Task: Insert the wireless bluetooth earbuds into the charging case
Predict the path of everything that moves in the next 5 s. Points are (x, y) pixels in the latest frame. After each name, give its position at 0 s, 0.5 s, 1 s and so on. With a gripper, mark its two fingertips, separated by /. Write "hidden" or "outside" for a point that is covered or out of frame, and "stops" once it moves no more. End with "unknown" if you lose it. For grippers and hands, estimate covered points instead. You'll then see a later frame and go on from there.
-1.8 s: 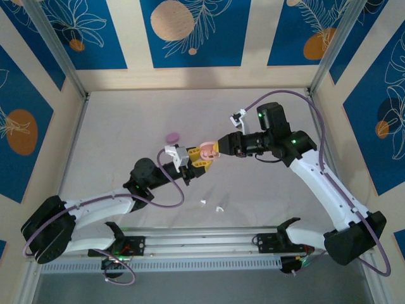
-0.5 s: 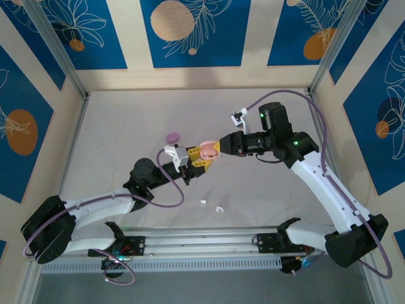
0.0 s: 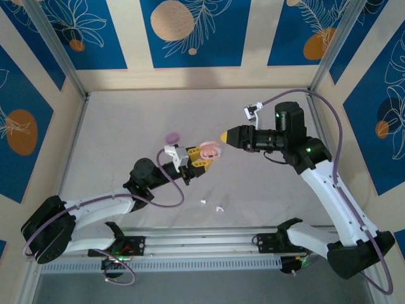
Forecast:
pink charging case: (209, 151) (209, 153) (207, 152) (211, 149) (215, 145) (226, 148) (241, 155) (243, 155) (243, 152) stops
robot's left gripper: (207, 153)/(210, 159) (207, 153)/(210, 159) (206, 151)/(209, 158) (206, 150)/(209, 157) (204, 147)/(210, 160) (196, 143)/(207, 158) (191, 139)/(206, 151) (174, 147)/(195, 155) (167, 143)/(190, 149) (167, 145)/(189, 152) (163, 146)/(186, 152)
robot's right gripper: (221, 138)/(226, 139) (211, 142)/(218, 145) (210, 152)/(214, 156) (209, 152)/(210, 155) (211, 150)/(212, 153) (231, 146)/(233, 148) (245, 154)/(247, 158) (244, 152)/(246, 155) (244, 147)/(248, 152) (247, 150)/(255, 156) (222, 138)/(230, 141)

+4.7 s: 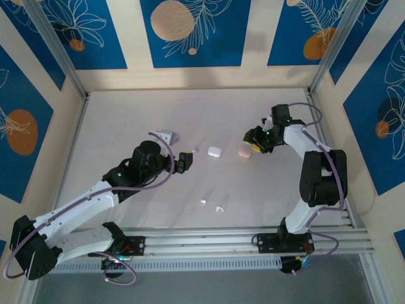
white charging case: (215, 151) (214, 154) (213, 156) (213, 159) (213, 160) (213, 161) (214, 162) (212, 155) (207, 153) stops
robot's left gripper: (167, 146)/(189, 152) (157, 145)/(180, 151) (155, 147)/(177, 152) (155, 148)/(178, 153) (155, 148)/(178, 153) (156, 148)/(178, 153) (155, 148)/(178, 153) (156, 149)/(178, 152) (182, 144)/(194, 149) (195, 150)/(202, 155) (203, 152)/(208, 156)
robot's right gripper: (244, 142)/(252, 147) (215, 139)/(223, 142) (211, 146)/(219, 147) (209, 156)/(218, 156) (206, 160)/(217, 157) (207, 161)/(217, 157) (209, 163)/(218, 158) (211, 159)/(218, 154) (205, 163)/(209, 153) (204, 161)/(208, 151) (203, 161)/(206, 151)

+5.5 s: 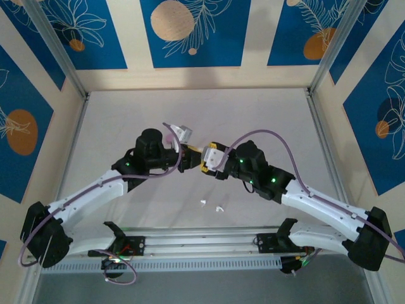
white charging case: (203, 153) (203, 152) (203, 152) (203, 153) (203, 153) (200, 158) (198, 160) (199, 159) (199, 159) (195, 153) (185, 148)
robot's left gripper: (204, 154)/(206, 155) (205, 151)/(207, 153) (204, 151)/(208, 156) (204, 154)/(207, 158) (205, 155)/(207, 158) (202, 157)/(204, 159) (200, 158)/(201, 162) (201, 160)/(202, 164) (201, 162)/(202, 166) (198, 158)/(200, 162) (187, 147)/(189, 150)
robot's right gripper: (202, 162)/(207, 148) (204, 159)/(209, 147) (205, 160)/(209, 149) (205, 161)/(209, 150) (205, 161)/(209, 150) (207, 164)/(213, 150) (210, 159)/(214, 151) (204, 163)/(208, 155) (205, 157)/(210, 150) (212, 152)/(218, 144) (227, 174)/(235, 174)

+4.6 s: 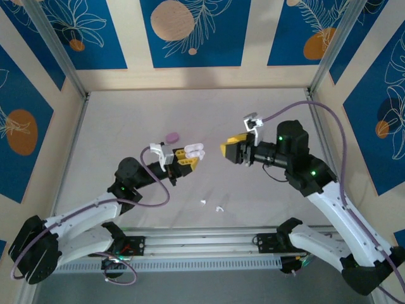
white charging case: (194, 151) (183, 147) (172, 143) (163, 140) (163, 141) (163, 141) (165, 141) stops
white earbud: (220, 209) (220, 209) (220, 209) (220, 209) (221, 210) (220, 212) (220, 212) (220, 213) (224, 208) (221, 197) (221, 197)
robot's left gripper: (196, 154)/(197, 158) (184, 145)/(187, 149) (166, 142)/(170, 145) stops
robot's right gripper: (221, 146)/(228, 140) (222, 187)/(230, 187) (216, 209)/(225, 204) (216, 209)/(224, 204) (218, 206)/(224, 203) (222, 205)/(230, 203) (220, 211)/(231, 213) (219, 212)/(225, 213) (226, 206)/(229, 206) (222, 197)/(226, 196) (228, 196)/(234, 196)

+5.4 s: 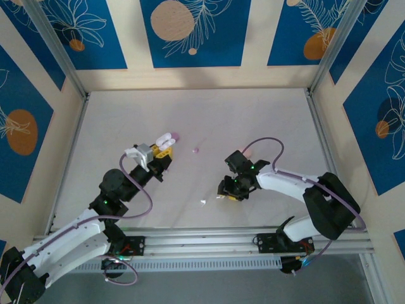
white earbud: (221, 196) (224, 198) (228, 199) (228, 199) (229, 198) (232, 200) (235, 202) stops
robot's right gripper: (221, 194)/(229, 196) (222, 196)/(229, 198) (230, 202)/(235, 203) (234, 195)/(242, 198) (228, 195)/(235, 197) (232, 198)/(235, 199) (235, 204)/(240, 205) (236, 203)/(244, 205) (230, 194)/(236, 196) (226, 188)/(237, 190) (229, 200)/(240, 205)

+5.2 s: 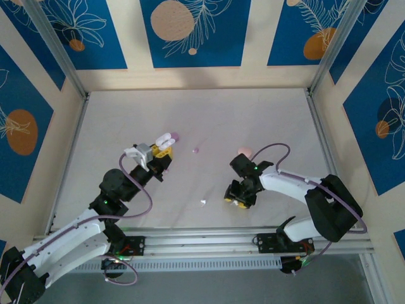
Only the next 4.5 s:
white charging case: (165, 142) (165, 142) (165, 142) (165, 142) (165, 142) (165, 142) (166, 142) (174, 144) (197, 145) (202, 143)
white earbud: (235, 203) (230, 200) (228, 199) (229, 199) (229, 199) (229, 199) (228, 197) (226, 189) hidden hidden
robot's left gripper: (167, 145)/(171, 147) (167, 145)/(170, 147) (166, 145)/(170, 147) (166, 145)/(169, 147) (166, 145)/(169, 147) (166, 145)/(170, 147) (167, 145)/(170, 148) (176, 148)/(179, 150) (201, 149)/(204, 152) (206, 146)/(209, 150)
robot's right gripper: (229, 200)/(239, 204) (226, 195)/(234, 197) (225, 194)/(234, 196) (226, 197)/(234, 196) (227, 198)/(233, 197) (226, 197)/(233, 196) (227, 197)/(232, 196) (222, 172)/(227, 172) (207, 139)/(212, 139) (202, 140)/(206, 140)

